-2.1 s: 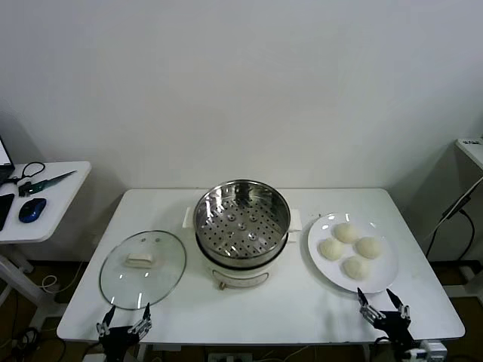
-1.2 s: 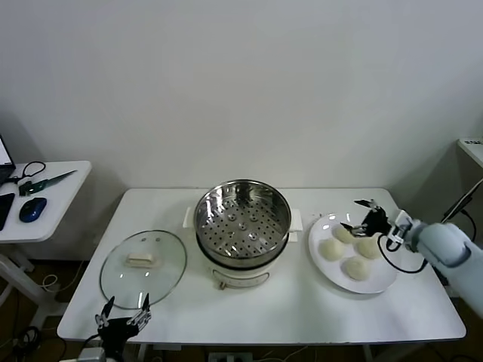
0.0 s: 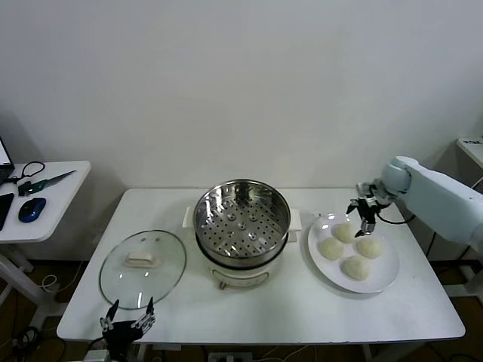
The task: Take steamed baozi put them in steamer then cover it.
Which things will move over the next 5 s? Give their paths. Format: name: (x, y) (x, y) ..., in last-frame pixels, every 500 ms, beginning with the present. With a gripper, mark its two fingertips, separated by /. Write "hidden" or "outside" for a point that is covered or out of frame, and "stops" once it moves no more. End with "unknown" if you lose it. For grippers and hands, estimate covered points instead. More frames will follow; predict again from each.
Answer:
white baozi: (346, 233) (345, 233) (345, 232) (343, 225) (308, 164) (258, 190) (241, 201) (242, 206) stops
robot's left gripper: (119, 301)/(152, 297) (121, 300)/(153, 296) (118, 299)/(151, 296) (117, 299)/(150, 296) (117, 298)/(151, 295) (116, 295)/(150, 293) (116, 295)/(149, 292) (116, 295)/(149, 292) (117, 294)/(151, 291) (117, 290)/(150, 287) (116, 290)/(149, 287)
robot's right gripper: (349, 219)/(356, 242) (348, 222)/(354, 245) (346, 224)/(351, 243) (342, 204)/(348, 223) (284, 160)/(303, 176) (242, 192)/(264, 198) (232, 201)/(254, 204) (231, 205)/(256, 209) (253, 184)/(280, 196) (331, 200)/(346, 227) (348, 229)/(354, 255)

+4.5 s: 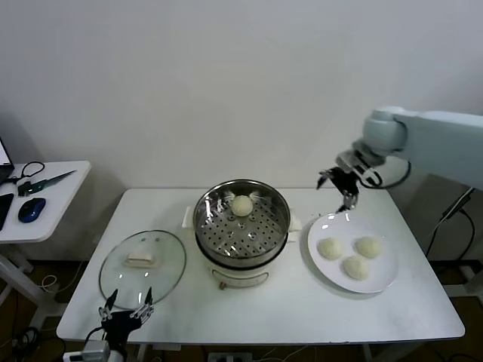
white baozi: (331, 249) (331, 249) (331, 249) (331, 249) (332, 244) (321, 198) (257, 188) (224, 212) (217, 222) stops
robot's right gripper: (331, 200)/(346, 227) (348, 229)/(354, 255) (338, 239)/(341, 264) (333, 239)/(335, 261) (334, 238)/(337, 256) (321, 184)/(324, 203) (251, 186)/(255, 207) (222, 207)/(226, 226) (216, 212)/(220, 234) (252, 195)/(260, 221) (346, 217)/(355, 244)

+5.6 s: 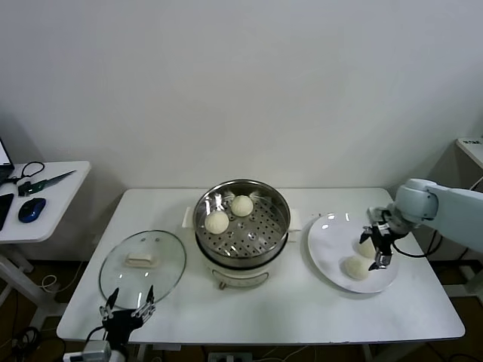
white baozi: (356, 268) (356, 263) (356, 259) (336, 205) (280, 213) (246, 237) (239, 244) stops
robot's right gripper: (364, 247)/(372, 274) (359, 256)/(366, 283) (358, 254)/(364, 275) (331, 189)/(346, 208) (261, 208)/(284, 217) (235, 240)/(257, 244) (230, 235)/(260, 241) (299, 183)/(323, 202) (372, 204)/(384, 229) (376, 228)/(384, 253) (370, 237)/(376, 258)

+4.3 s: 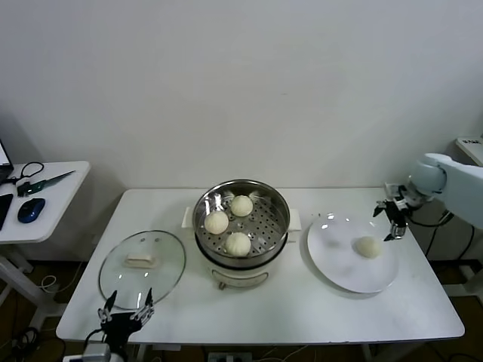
white baozi: (368, 247) (367, 243) (366, 239) (332, 198) (279, 195) (269, 213) (265, 220) stops
robot's left gripper: (117, 291)/(150, 288) (115, 294)/(149, 290) (115, 293)/(149, 290) (119, 288)/(153, 285) (117, 285)/(151, 283) (116, 282)/(149, 280) (115, 283)/(149, 280) (114, 281)/(147, 278) (102, 265)/(137, 263) (86, 257)/(124, 257) (86, 251)/(113, 262)
robot's right gripper: (378, 220)/(387, 245) (372, 235)/(379, 259) (370, 236)/(374, 254) (331, 174)/(338, 194) (276, 191)/(283, 213) (267, 207)/(274, 228) (265, 210)/(273, 234) (262, 192)/(268, 219) (294, 144)/(281, 168) (341, 162)/(318, 177) (386, 230)/(359, 235)

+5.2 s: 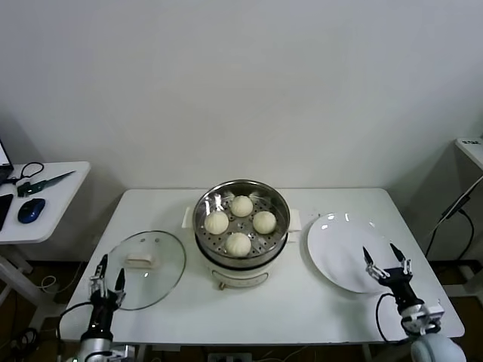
glass lid with white handle: (143, 269) (143, 269) (141, 269) (139, 270) (136, 270) (148, 250) (162, 224) (186, 204) (232, 209) (246, 215) (241, 217)
robot's left gripper: (103, 254)/(121, 267) (128, 256)/(137, 270) (134, 243)/(140, 258) (136, 240)/(140, 253) (133, 247)/(135, 251) (118, 230)/(119, 232) (112, 190)/(114, 192) (172, 178)/(173, 180) (229, 183)/(230, 185) (242, 189)/(242, 191) (240, 192)/(240, 194)
robot's right gripper: (389, 247)/(361, 250) (387, 268)/(358, 270) (392, 280)/(362, 281) (389, 282)/(359, 282) (384, 284)/(354, 285) (382, 284)/(352, 285) (377, 283)/(348, 285) (372, 279)/(343, 281) stops

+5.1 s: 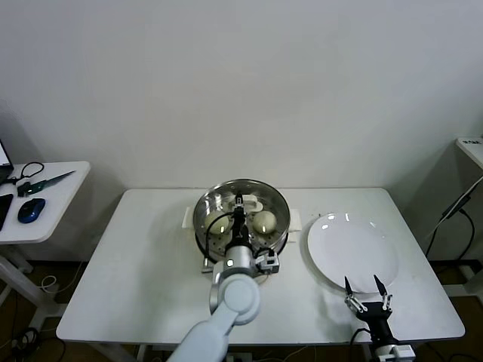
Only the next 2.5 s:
robot's left gripper: (240, 191)/(240, 193) (240, 194)/(240, 196) (238, 191)/(239, 199) (225, 193)/(234, 215) (159, 193)/(189, 210) (120, 233)/(154, 237)
robot's right gripper: (372, 278)/(342, 280) (372, 277)/(342, 279) (372, 276)/(342, 277) (372, 272)/(342, 273) (366, 269)/(336, 269) (360, 265)/(331, 266)

